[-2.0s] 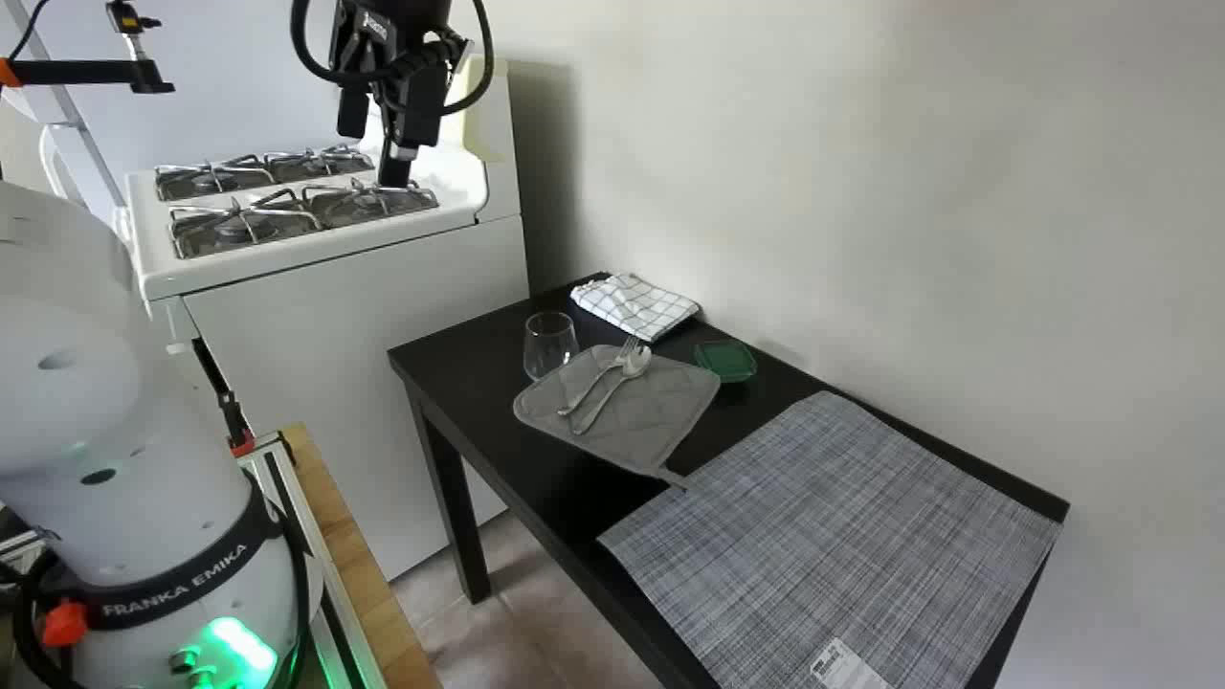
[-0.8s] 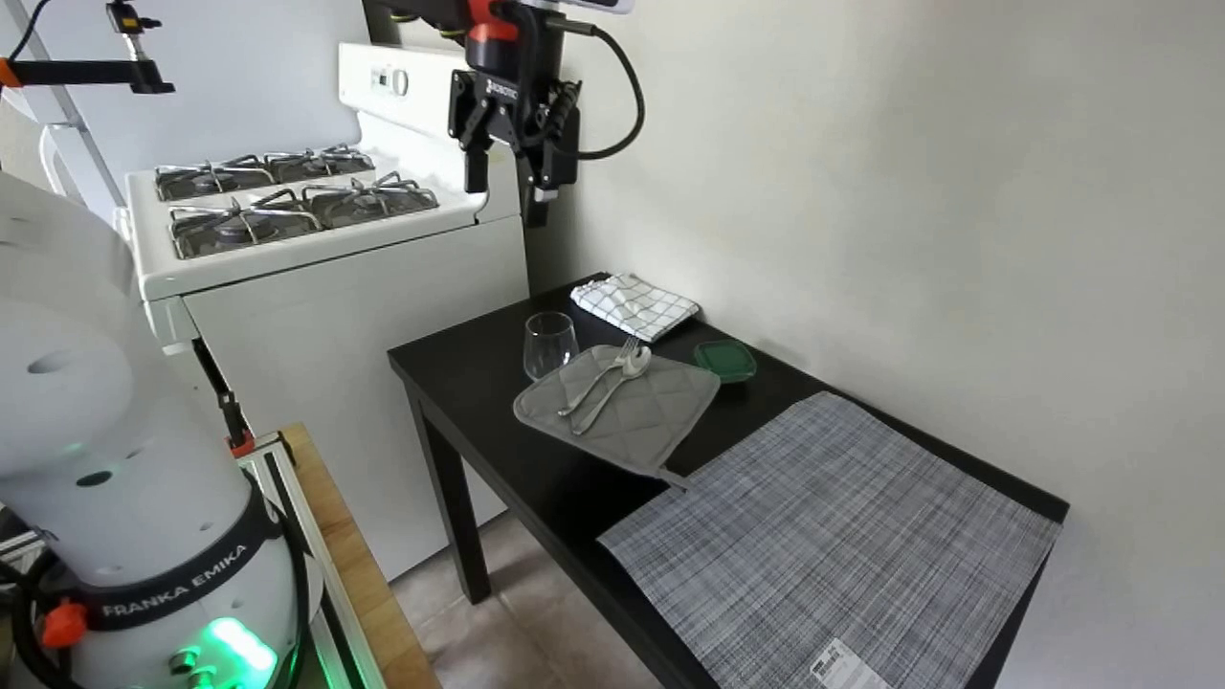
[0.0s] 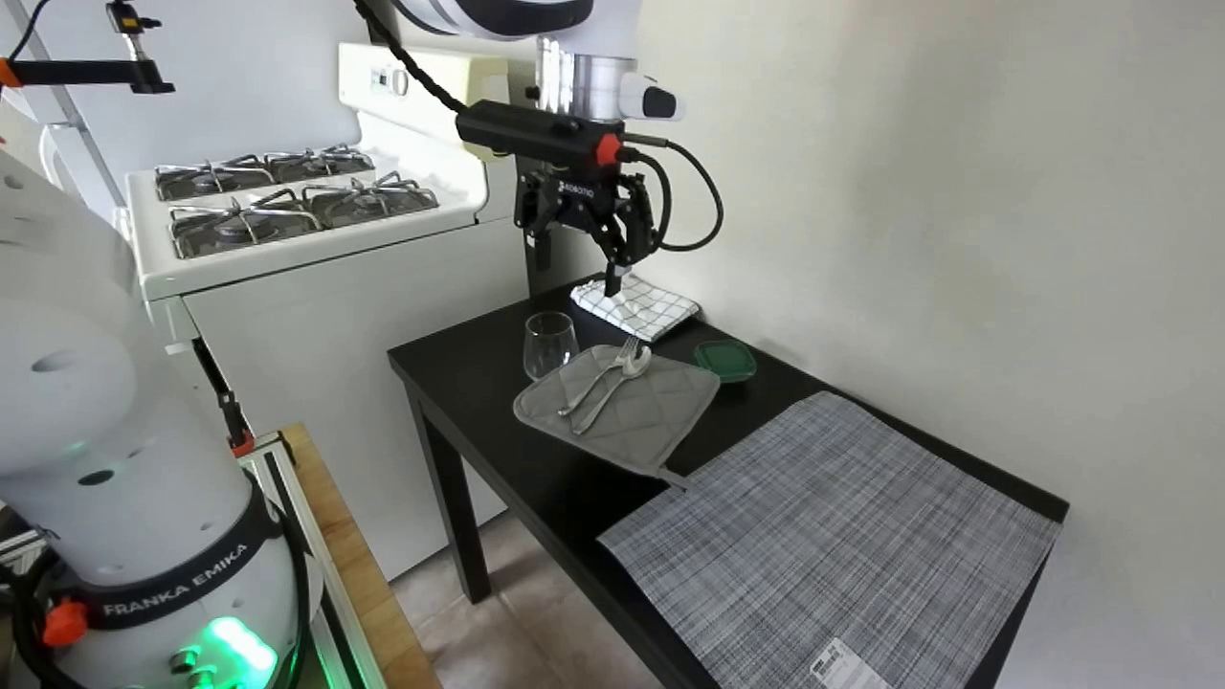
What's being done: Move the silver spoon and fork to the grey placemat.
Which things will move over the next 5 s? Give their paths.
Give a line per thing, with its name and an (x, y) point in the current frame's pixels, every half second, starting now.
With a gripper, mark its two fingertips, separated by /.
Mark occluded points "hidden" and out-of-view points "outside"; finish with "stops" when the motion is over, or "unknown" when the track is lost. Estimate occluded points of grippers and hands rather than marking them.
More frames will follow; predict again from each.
gripper: (612, 295)/(547, 273) (625, 339)/(562, 315) (634, 369)/(572, 345) (642, 382)/(580, 358) (639, 386)/(578, 362) (623, 373)/(566, 349) (606, 376)/(569, 360) (607, 376)/(573, 362) stops

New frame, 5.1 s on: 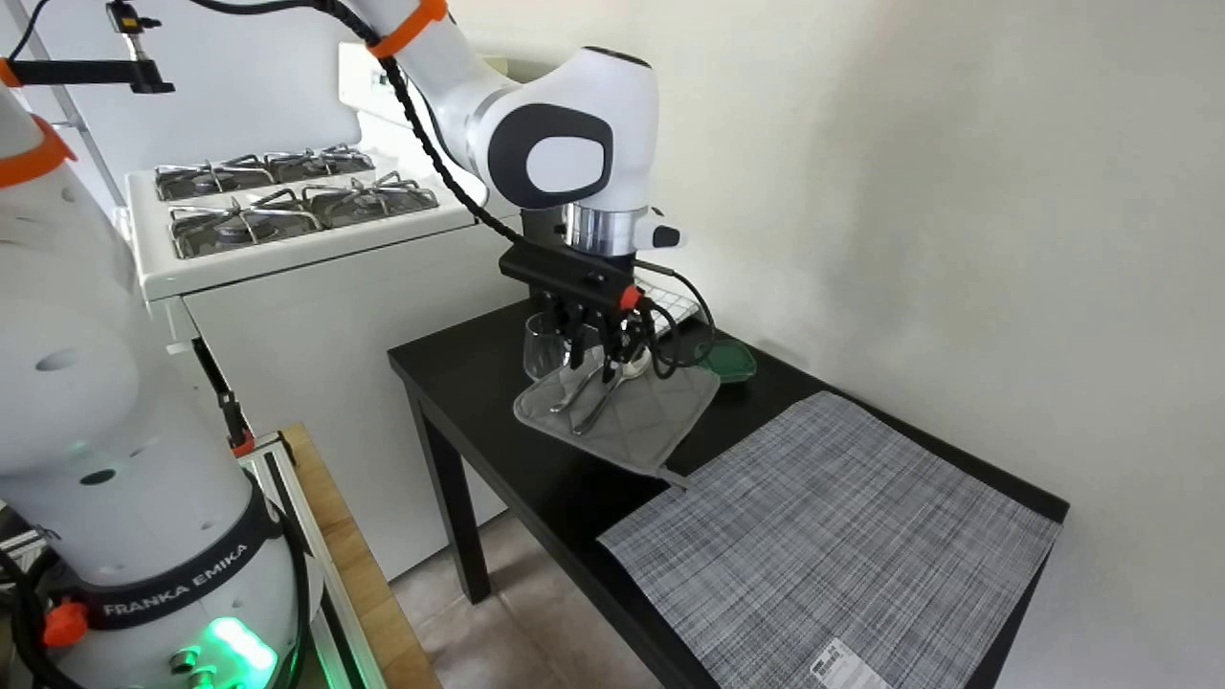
silver fork: (591, 375) (591, 375) (593, 375) (599, 369) (619, 364) (655, 399) (692, 435) (722, 475) (744, 520) (757, 554) (766, 571)
gripper: (608, 379)/(578, 367) (605, 382)/(579, 372) (600, 380)/(588, 375) (598, 377)/(594, 375) (613, 342)/(609, 341) (659, 322)/(655, 320) (710, 407)/(705, 403) (728, 485)/(723, 482) (747, 524)/(742, 520) (760, 556)/(755, 552) (771, 579)/(762, 570)

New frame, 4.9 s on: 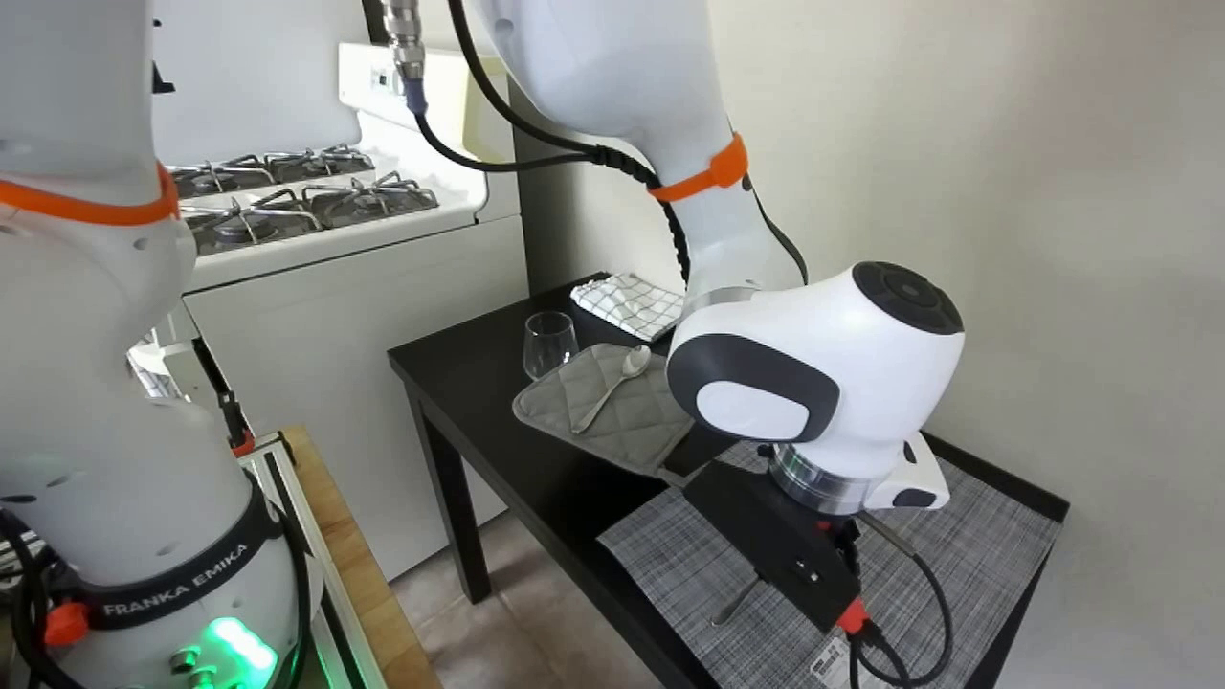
gripper: (769, 575)/(763, 570) (803, 564)/(760, 527) (803, 438)/(731, 394) (688, 343)/(626, 310) (637, 352)/(576, 324) (631, 375)/(567, 351) (633, 383)/(573, 361) (645, 389)/(589, 370) (634, 394)/(604, 384) (621, 391)/(617, 389) (631, 383)/(626, 381)

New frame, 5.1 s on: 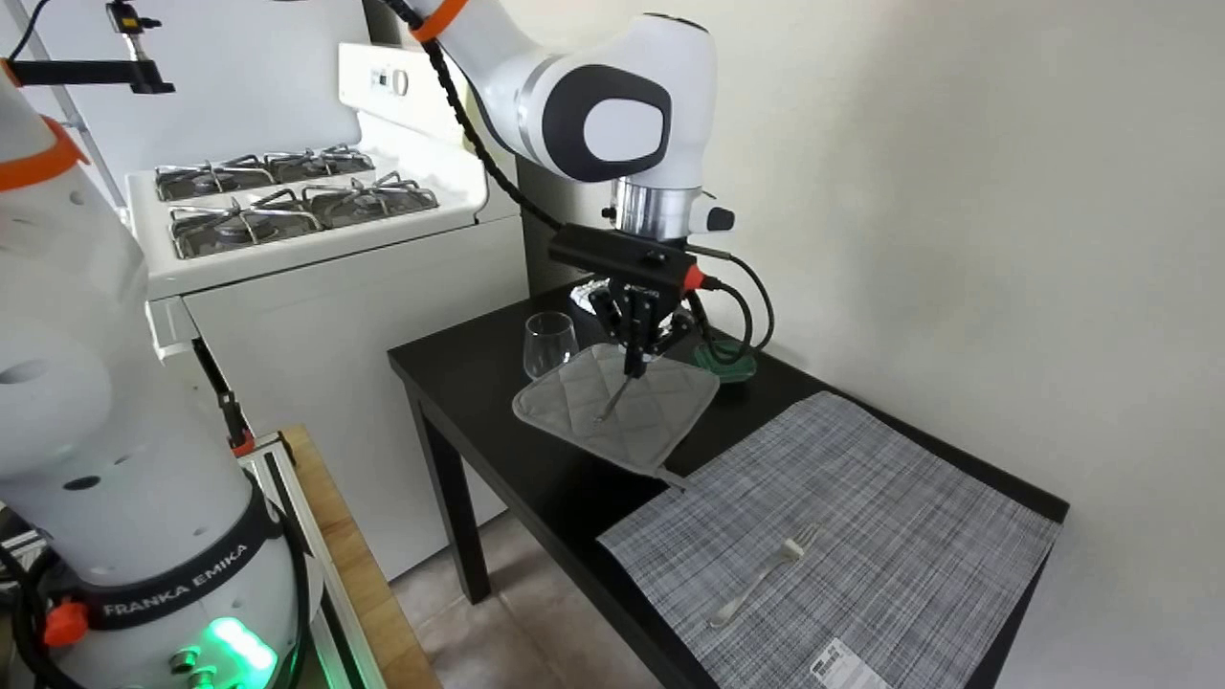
silver spoon: (636, 371) (682, 380) (724, 443) (763, 507) (783, 526) (802, 544) (802, 558) (802, 572) (802, 584) (800, 591) (797, 599)
gripper: (638, 375)/(633, 373) (686, 378)/(681, 376) (729, 452)/(723, 447) (771, 512)/(765, 507) (787, 527)/(781, 521) (811, 548)/(806, 542) (813, 575)/(807, 570) (812, 588)/(807, 583) (807, 587)/(801, 582) (802, 595)/(796, 590) (823, 611)/(782, 575)

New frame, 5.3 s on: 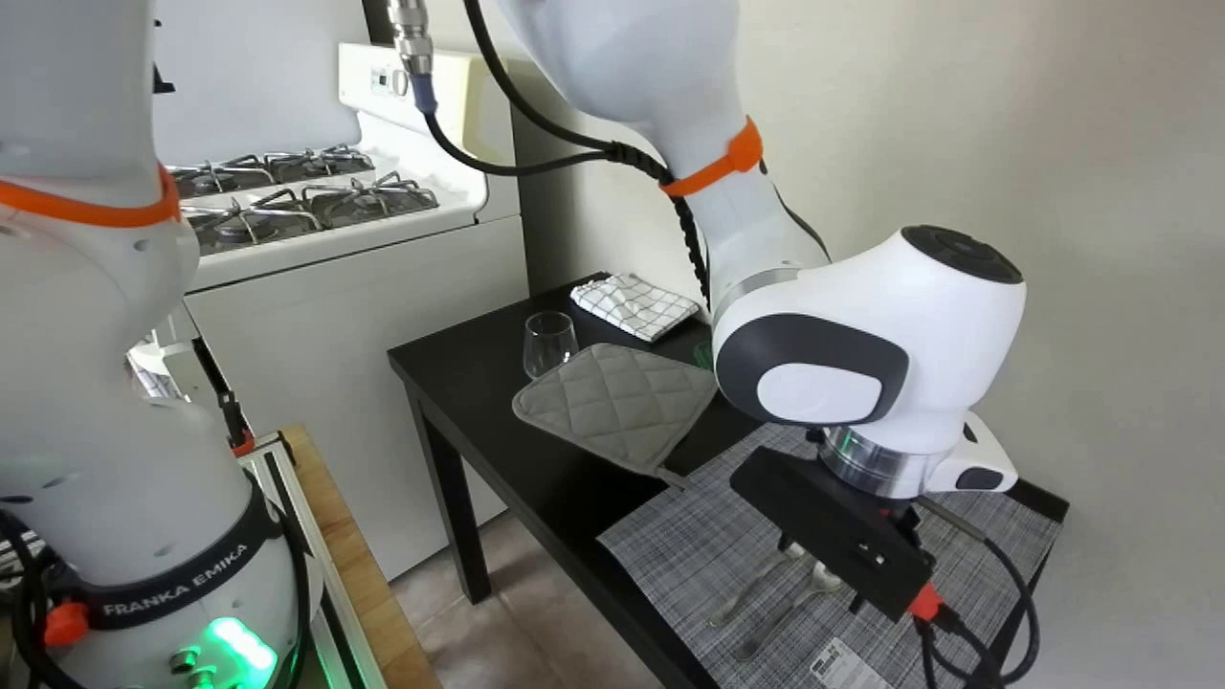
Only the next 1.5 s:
gripper: (853, 604)/(789, 551) (925, 532)/(829, 474) (928, 461)/(829, 406) (897, 426)/(805, 372)

